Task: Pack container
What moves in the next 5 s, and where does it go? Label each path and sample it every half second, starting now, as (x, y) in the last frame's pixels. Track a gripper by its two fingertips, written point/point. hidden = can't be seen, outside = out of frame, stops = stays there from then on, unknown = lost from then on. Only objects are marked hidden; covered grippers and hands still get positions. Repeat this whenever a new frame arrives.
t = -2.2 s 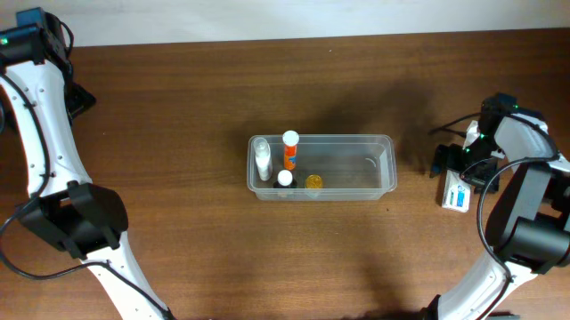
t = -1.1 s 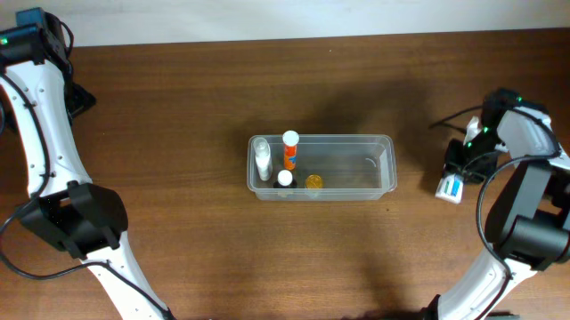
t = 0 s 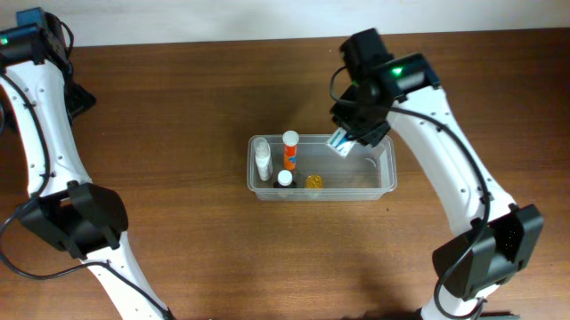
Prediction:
white medicine box: (353, 130) (351, 144) (349, 156) (348, 163) (349, 161) (350, 162) (350, 163) (349, 162) stops
right gripper: (346, 122)/(362, 136) (346, 135)/(359, 153) (346, 146)/(355, 167) (346, 152)/(352, 174) (347, 150)/(352, 172) (347, 152)/(352, 173) (347, 153)/(352, 174) (347, 152)/(351, 175) (346, 149)/(351, 177) (344, 149)/(353, 177) (338, 151)/(358, 169)

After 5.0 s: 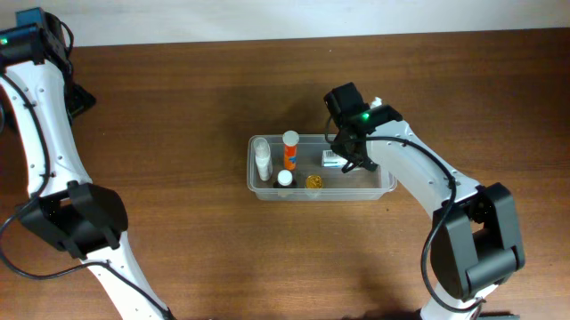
right gripper: (338, 151)/(358, 169) (334, 155)/(358, 161) (332, 158)/(354, 158) (333, 161)/(351, 160) (338, 161)/(352, 160) (338, 159)/(351, 158) (338, 156)/(351, 155) (341, 157)/(353, 157) (340, 160)/(351, 159) (343, 163)/(354, 162) (346, 167)/(357, 166)

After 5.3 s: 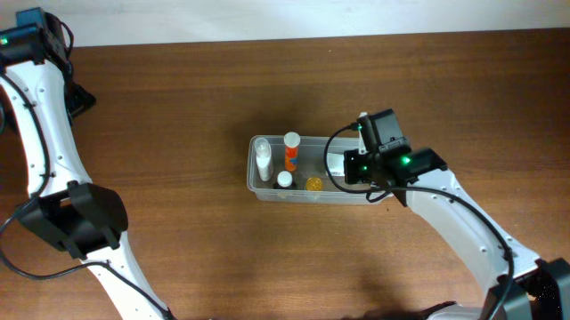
right gripper: (347, 169)/(359, 168) (343, 172)/(355, 171) (339, 174)/(351, 173) (344, 166)/(356, 165) (340, 164)/(351, 164) (339, 172)/(351, 172) (357, 175)/(378, 173) (380, 177)/(413, 173) (414, 231)/(450, 228) (440, 295)/(472, 291) (401, 253)/(439, 242)

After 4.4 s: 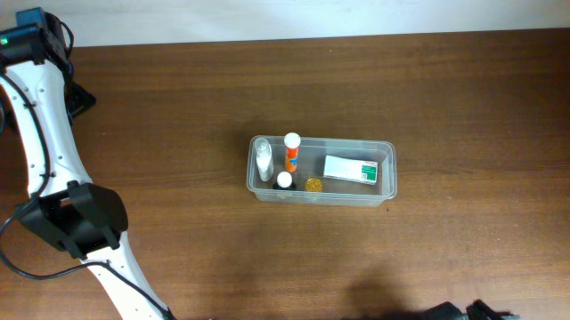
left gripper: (37, 119)/(84, 105) (37, 119)/(84, 105) (37, 119)/(84, 105) (37, 119)/(84, 105) (37, 119)/(84, 105) (38, 119)/(84, 105) (42, 120)/(89, 106) (63, 121)/(110, 109) (105, 119)/(159, 114) (147, 116)/(208, 119) outside
right gripper: (448, 303)/(479, 300) (409, 261)/(446, 252) (369, 220)/(412, 203) (357, 210)/(397, 194) stops

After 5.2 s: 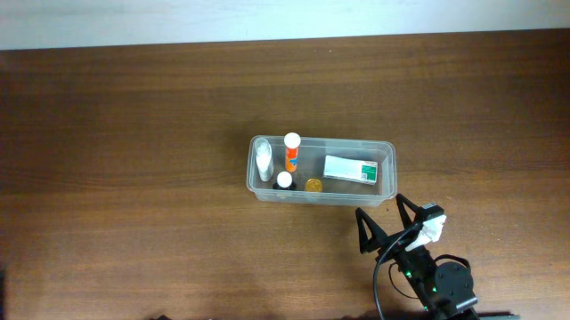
left gripper: outside outside (64, 260)/(128, 252) (105, 235)/(170, 232) (135, 219)/(186, 211) (156, 203)/(199, 193) (157, 198)/(206, 198) (153, 200)/(205, 201) stops
right gripper: (357, 208)/(398, 193) (357, 208)/(398, 193) (357, 208)/(398, 193) (357, 208)/(398, 193) (357, 208)/(398, 193) (357, 208)/(398, 193) (357, 208)/(398, 193) (357, 208)/(398, 193) (357, 208)/(398, 193) (359, 207)/(400, 193) (388, 197)/(431, 193)

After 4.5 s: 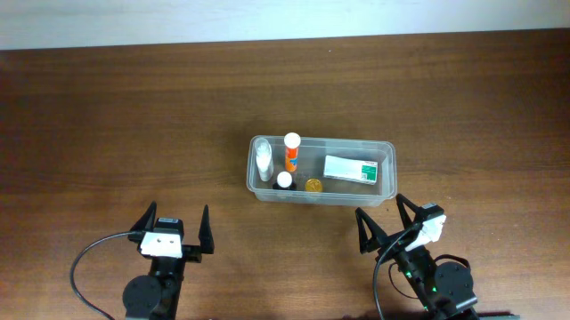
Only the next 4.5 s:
right gripper: (357, 208)/(398, 193) (386, 197)/(429, 193) (415, 187)/(460, 194) (410, 189)/(460, 190) (405, 192)/(460, 186) stops

